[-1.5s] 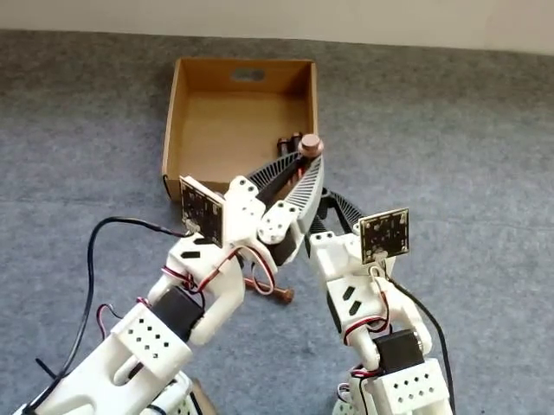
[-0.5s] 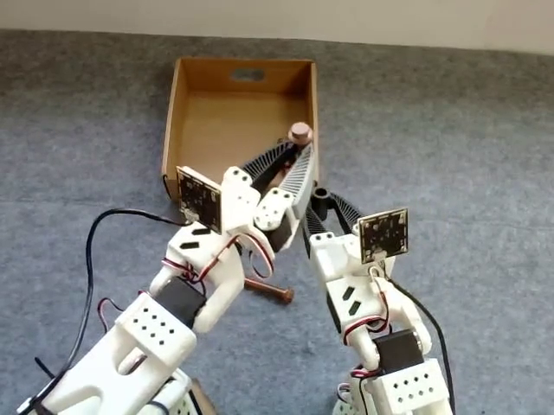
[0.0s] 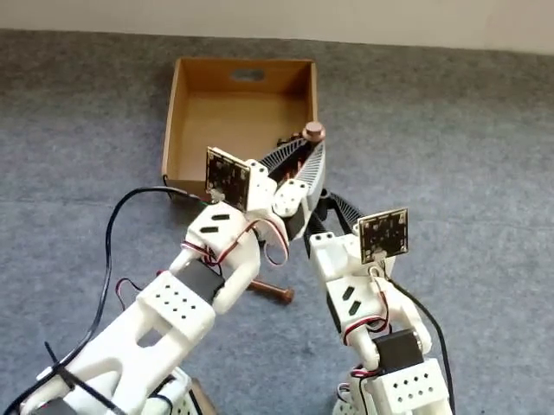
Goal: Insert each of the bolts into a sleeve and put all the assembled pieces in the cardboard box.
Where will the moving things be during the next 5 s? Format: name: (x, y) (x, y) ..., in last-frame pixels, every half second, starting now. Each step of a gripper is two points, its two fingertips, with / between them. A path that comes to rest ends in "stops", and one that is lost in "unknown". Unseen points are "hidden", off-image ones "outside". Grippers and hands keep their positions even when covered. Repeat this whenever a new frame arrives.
copper bolt: (312, 144) (318, 146) (325, 149) (327, 154) (319, 155) (309, 149) (311, 151) (318, 151) (321, 157) (320, 166) (319, 173)
left gripper: (306, 139)/(324, 142) (313, 142)/(331, 145) (320, 145)/(338, 148) (321, 150)/(339, 153) (314, 152)/(332, 155) (304, 145)/(322, 148) (306, 147)/(324, 149) (313, 147)/(331, 150) (316, 153)/(333, 156) (314, 163)/(332, 166) (313, 170)/(331, 173)

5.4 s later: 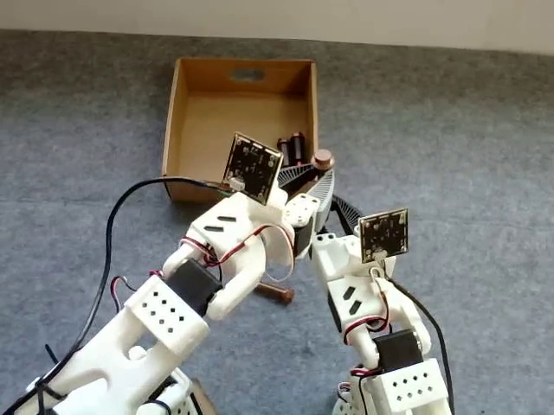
copper bolt: (320, 171) (329, 169) (327, 184) (329, 192) (331, 202) (332, 197) (331, 153) (284, 100) (263, 132) (262, 150) hidden
black sleeve: hidden hidden hidden hidden (331, 207) (332, 202) (330, 156) (284, 97) (262, 126) (260, 145) hidden
left gripper: (315, 167)/(333, 169) (324, 165)/(340, 169) (321, 179)/(338, 183) (314, 184)/(346, 197) (259, 198)/(302, 214) (170, 219)/(190, 216) (166, 232)/(179, 229) (168, 232)/(181, 229) (177, 232)/(190, 231) stops
right gripper: (311, 200)/(332, 195) (314, 199)/(337, 195) (316, 199)/(338, 195) (318, 199)/(341, 195) (320, 200)/(343, 197) (321, 195)/(345, 191) (318, 150)/(345, 146) (271, 97)/(296, 93) (251, 130)/(272, 125) (250, 148)/(270, 143) (252, 174)/(274, 167)

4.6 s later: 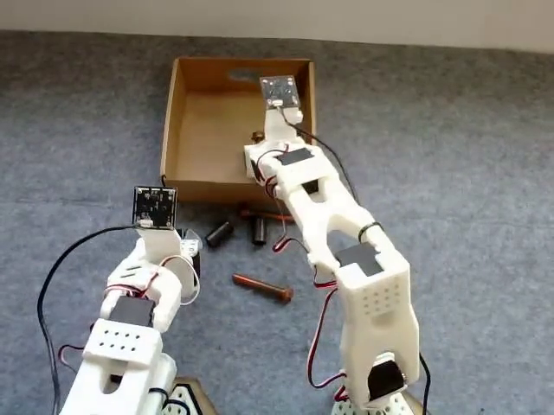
black sleeve: (261, 148) hidden hidden hidden hidden (261, 159) stops
black sleeve: (258, 231) hidden hidden hidden hidden hidden hidden hidden (345, 244) (359, 243) (382, 241)
left gripper: (179, 233)/(192, 232) (179, 233)/(192, 232) (179, 233)/(192, 232) (179, 233)/(192, 232) (179, 233)/(192, 232) (179, 233)/(192, 232) (179, 233)/(192, 232) (180, 233)/(193, 232) (177, 230)/(191, 231) (195, 238)/(206, 247) (227, 254)/(231, 273)
right gripper: (251, 151)/(271, 146) (252, 180)/(275, 173) (252, 208)/(279, 199) (250, 232)/(280, 221) (247, 234)/(271, 226) (271, 234)/(290, 228) (300, 248)/(319, 241) (322, 248)/(342, 243) (332, 245)/(354, 240) (345, 244)/(370, 242) (368, 240)/(393, 243)

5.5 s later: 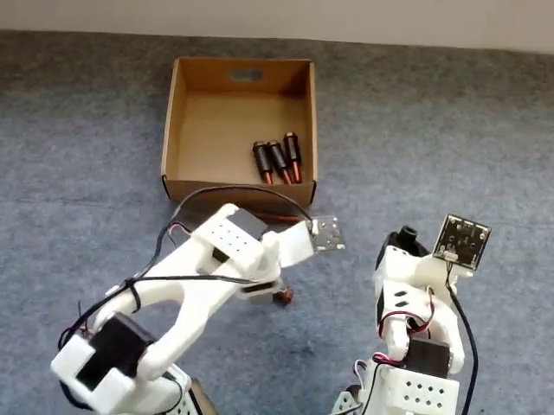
copper bolt: (264, 288) (264, 288) hidden (217, 278) hidden hidden hidden hidden (223, 153) (290, 137) (319, 131)
black sleeve: (405, 239) (405, 239) (404, 240) (403, 241) (403, 241) (403, 241) (394, 237) (356, 205) (325, 185) (318, 190) (318, 191)
left gripper: (260, 270)/(256, 299) (247, 276)/(244, 303) (225, 273)/(222, 293) (223, 271)/(223, 295) (222, 270)/(226, 290) (225, 272)/(230, 284) (219, 243)/(232, 251) (195, 192)/(213, 195) (212, 150)/(233, 151) (282, 132)/(303, 135) (313, 125)/(333, 128)
right gripper: (391, 235)/(415, 243) (391, 235)/(415, 243) (390, 236)/(415, 244) (389, 238)/(414, 246) (389, 238)/(414, 246) (389, 238)/(414, 246) (380, 234)/(405, 240) (343, 202)/(369, 203) (312, 182)/(339, 178) (305, 188)/(331, 182) (305, 188)/(331, 182)

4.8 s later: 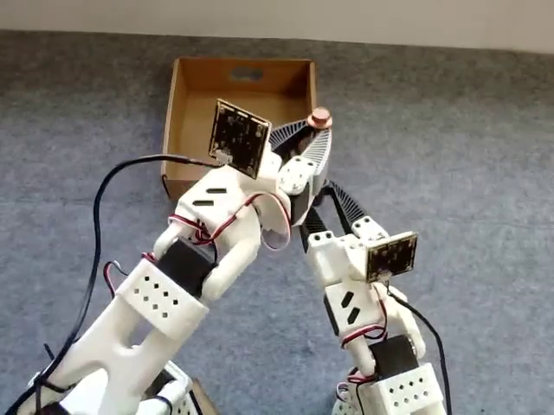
copper bolt: (317, 131) (323, 131) (338, 150) (338, 146) (336, 134) (331, 137) (328, 144) (325, 147) (323, 151) (321, 154) (320, 162)
left gripper: (310, 125)/(330, 129) (317, 124)/(337, 128) (332, 144)/(352, 150) (334, 139)/(354, 145) (332, 127)/(352, 133) (326, 129)/(345, 137) (322, 137)/(341, 144) (320, 140)/(339, 147) (317, 144)/(336, 150) (315, 147)/(334, 153) (311, 150)/(331, 156)

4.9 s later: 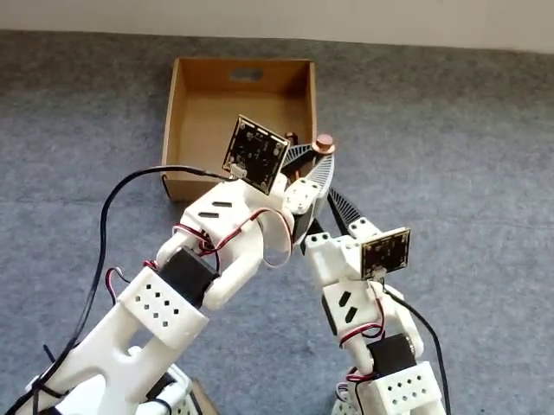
copper bolt: (320, 156) (317, 182) (312, 179) (306, 159) (299, 138) (270, 135) (237, 146) (245, 148) (249, 150) (249, 154) (248, 157)
black sleeve: hidden (315, 198) (311, 184) (305, 162) (299, 139) (269, 133) (235, 141) (243, 143) (247, 145) (247, 147) (246, 150)
left gripper: (314, 150)/(333, 155) (298, 154)/(322, 162) (266, 173)/(290, 181) (226, 201)/(245, 206) (185, 230)/(199, 232) (171, 242)/(183, 243) stops
right gripper: (303, 193)/(329, 188) (303, 193)/(328, 188) (299, 181)/(323, 176) (292, 160)/(317, 155) (285, 140)/(311, 135) (256, 136)/(280, 130) (223, 145)/(246, 138) (230, 145)/(254, 139) (242, 143)/(267, 137) (261, 137)/(287, 130) (280, 131)/(308, 124)

